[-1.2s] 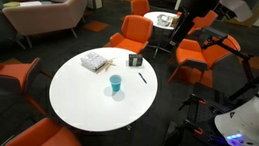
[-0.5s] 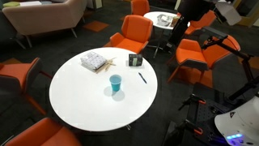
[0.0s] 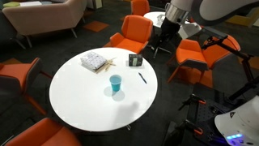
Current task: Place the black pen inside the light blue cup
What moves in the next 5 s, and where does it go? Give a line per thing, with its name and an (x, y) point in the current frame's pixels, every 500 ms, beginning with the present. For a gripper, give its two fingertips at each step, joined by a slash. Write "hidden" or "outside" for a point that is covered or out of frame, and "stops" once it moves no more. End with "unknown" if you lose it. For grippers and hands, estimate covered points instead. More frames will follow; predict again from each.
black pen: (142, 78) (142, 78) (142, 78) (142, 78) (142, 78) (142, 78) (140, 77) (132, 68) (122, 61) (118, 67) (118, 75)
gripper: (162, 47)/(152, 52) (153, 56)/(144, 60) (150, 62)/(141, 65) (148, 66)/(140, 69) (145, 72)/(137, 75) (142, 74)/(138, 75) (139, 74)/(139, 75) (129, 62)/(128, 62) (120, 52)/(119, 52) (112, 57)/(111, 57) (113, 67)/(113, 68)

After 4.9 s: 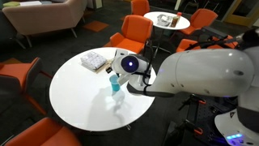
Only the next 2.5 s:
black pen: (118, 75) hidden (116, 82) stops
gripper: (113, 65)/(112, 66) (113, 67)/(112, 68) (115, 66)/(110, 70) (121, 54)/(110, 60) (125, 50)/(114, 54) (132, 56)/(122, 60)

